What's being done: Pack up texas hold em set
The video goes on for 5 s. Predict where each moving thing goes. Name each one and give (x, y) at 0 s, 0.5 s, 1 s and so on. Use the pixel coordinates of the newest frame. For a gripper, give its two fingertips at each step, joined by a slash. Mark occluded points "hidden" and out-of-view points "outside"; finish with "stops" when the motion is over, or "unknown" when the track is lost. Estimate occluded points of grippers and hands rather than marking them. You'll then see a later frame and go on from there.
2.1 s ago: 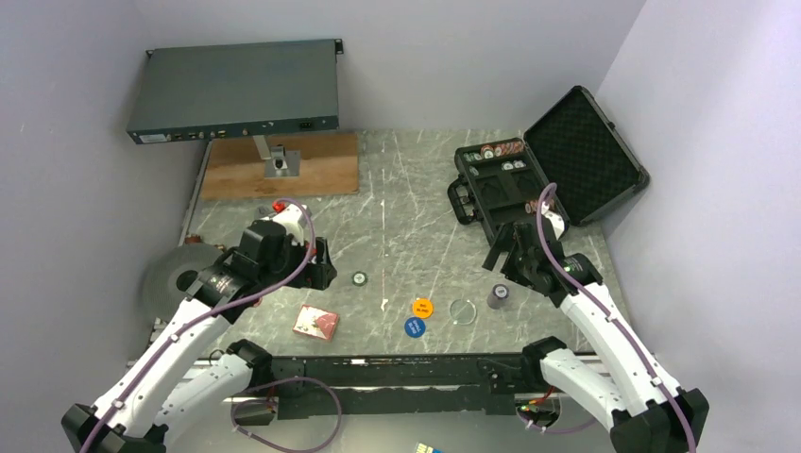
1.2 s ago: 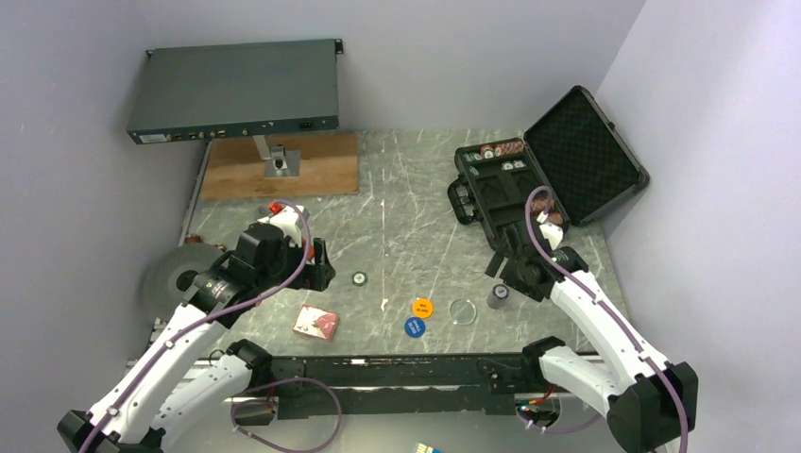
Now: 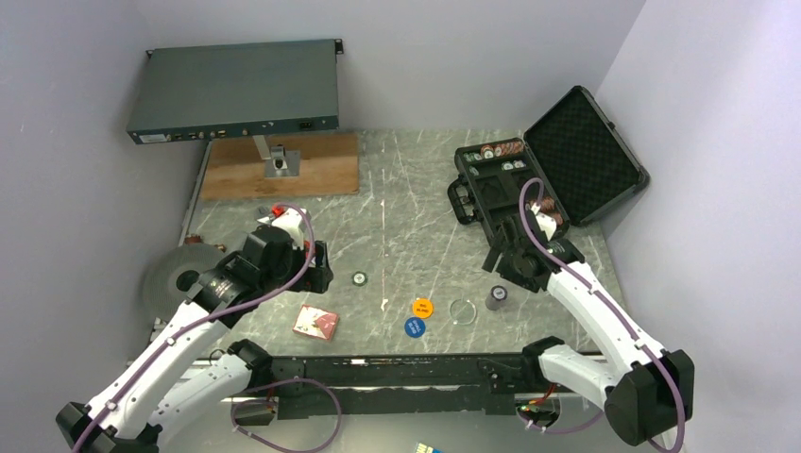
stack of purple poker chips: (497, 298) (496, 299) (493, 293) (459, 272) (428, 261) (417, 266) (413, 267) (414, 265) (415, 264) hidden hidden
robot's left gripper: (296, 269)/(331, 275) (296, 270)/(331, 276) (296, 270)/(331, 276) (304, 266)/(337, 278) (366, 255)/(380, 282) (397, 249)/(404, 280) (412, 253)/(418, 283) (411, 258)/(417, 283) (410, 265)/(414, 278) (422, 243)/(428, 256) (465, 222)/(471, 233)
robot's right gripper: (491, 268)/(520, 282) (490, 289)/(512, 300) (493, 290)/(506, 297) (464, 250)/(477, 254) (419, 249)/(427, 250) (416, 260)/(423, 260) (414, 263)/(421, 263) (413, 261)/(420, 262) (408, 248)/(430, 247) (506, 175)/(543, 183) (520, 171)/(559, 181)

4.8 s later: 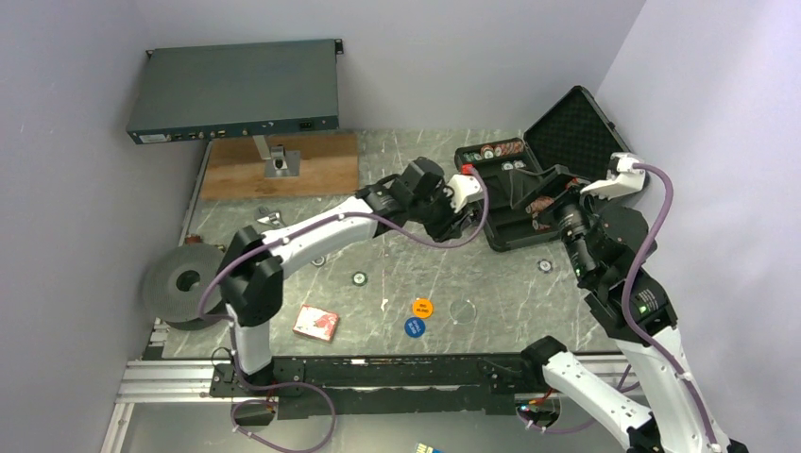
robot's left gripper: (454, 223)/(460, 235) (488, 219)/(493, 229) (502, 222)/(507, 232) (509, 220)/(514, 229) (509, 220)/(516, 235) (508, 217)/(517, 237) (460, 215)/(474, 242) (368, 248)/(390, 271) (312, 272)/(339, 289) (305, 274)/(332, 290) (303, 274)/(330, 291)
robot's right gripper: (515, 169)/(554, 179) (522, 176)/(559, 185) (520, 183)/(557, 192) (514, 188)/(551, 196) (512, 189)/(550, 196) (510, 188)/(547, 196) (488, 154)/(526, 167) (470, 163)/(498, 172) (464, 188)/(486, 188) (471, 196)/(480, 195) (473, 203)/(483, 204)

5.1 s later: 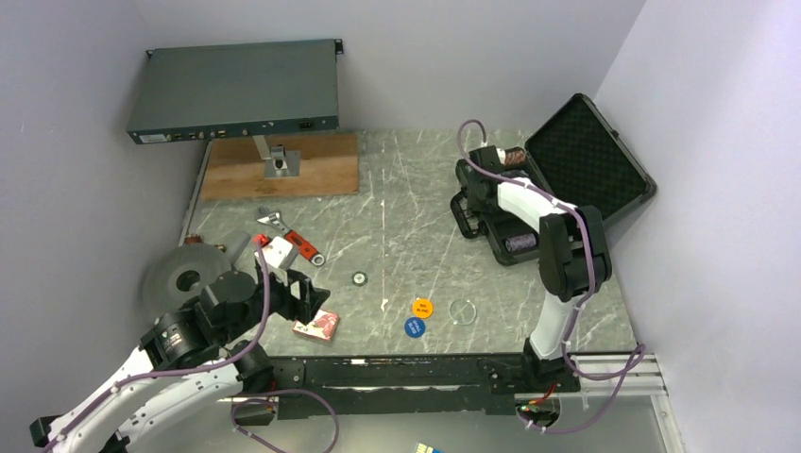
black poker case: (557, 183) (562, 207) (563, 224) (563, 224) (563, 224) (563, 224) (561, 220) (560, 217) stops
stack of purple poker chips: (521, 243) (521, 268) (518, 285) (518, 285) (518, 285) (518, 285) (518, 282) (518, 278) stops
single purple poker chip: hidden (553, 287) (559, 305) (559, 305) (559, 305) (559, 305) (559, 305) (559, 305) (559, 306) (556, 311) (554, 315)
robot's right gripper: (475, 210)/(485, 211) (475, 235)/(485, 237) (468, 239)/(494, 244) (506, 236)/(537, 255) (555, 298)/(562, 308) (578, 295)/(584, 311) (577, 303)/(583, 323) (577, 289)/(588, 319) (568, 288)/(570, 295) (563, 302)/(566, 311) (559, 298)/(562, 304)

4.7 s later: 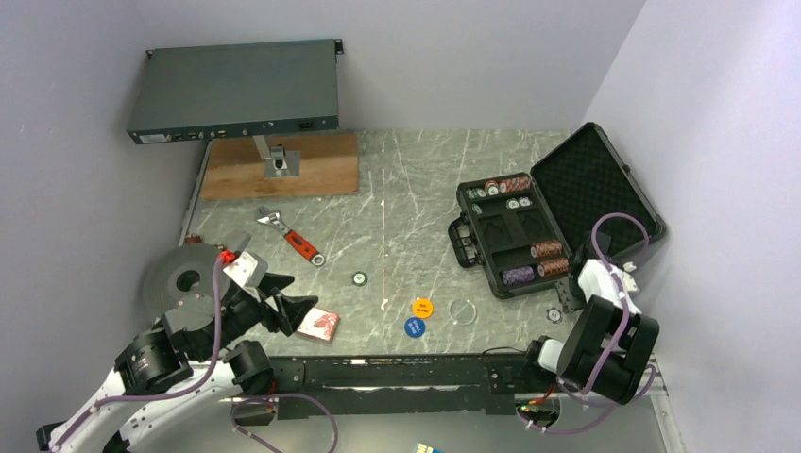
robot's right gripper: (564, 303)/(568, 311) (544, 299)/(545, 302) (546, 295)/(561, 321) (549, 297)/(560, 320) (549, 303)/(558, 323) (547, 303)/(557, 324) (548, 303)/(554, 317) (545, 298)/(556, 321) (552, 294)/(563, 318) (548, 301)/(558, 321) (551, 305)/(557, 318)

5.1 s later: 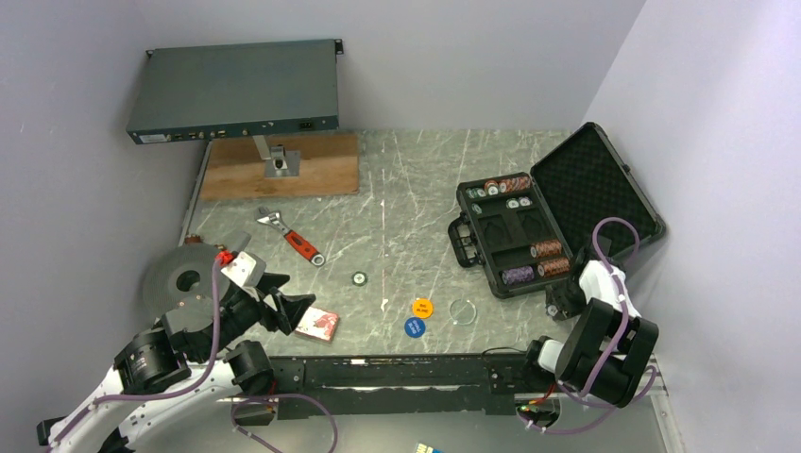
black poker case: (559, 214) (559, 214) (559, 214) (559, 214) (559, 214) (559, 214) (559, 214) (559, 214) (556, 210) (553, 203) (550, 199)
single purple poker chip: (552, 309) (552, 307) (551, 307) (552, 307) (552, 307) (549, 301) (546, 298) (545, 297) (544, 292) hidden (448, 282)
robot's right gripper: (551, 305)/(557, 318) (554, 307)/(555, 310) (548, 296)/(559, 320) (549, 298)/(559, 318) (551, 303)/(558, 315) (554, 298)/(559, 309) (548, 290)/(556, 309) (557, 296)/(559, 300) (558, 293)/(560, 297) (521, 290)/(523, 293) (462, 288)/(465, 290)

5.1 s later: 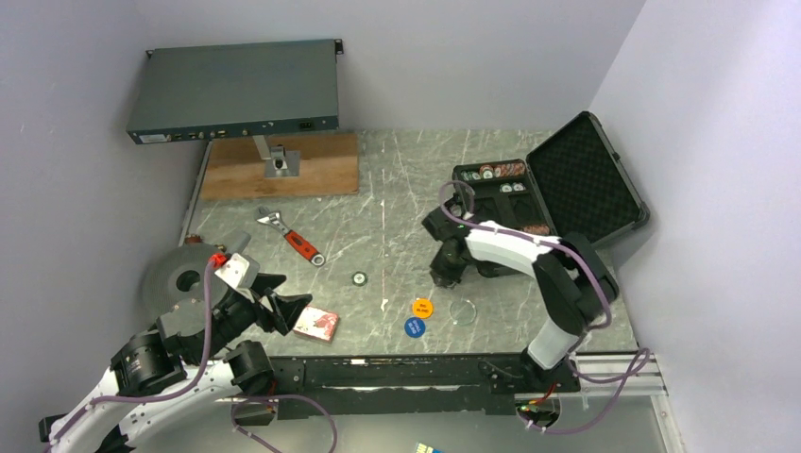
robot's left gripper: (286, 276)/(311, 294) (287, 275)/(315, 292) (344, 263)/(372, 284) (429, 243)/(452, 265) (436, 258)/(456, 278) (443, 268)/(461, 286) (443, 272)/(459, 288) (440, 272)/(456, 288) (446, 278)/(455, 287) (437, 282)/(446, 291) (435, 280)/(442, 287)
robot's right gripper: (437, 281)/(441, 283) (403, 246)/(424, 253) (459, 190)/(492, 199) (504, 170)/(543, 184) (520, 183)/(557, 200) (521, 183)/(557, 201) (517, 184)/(554, 200) stops

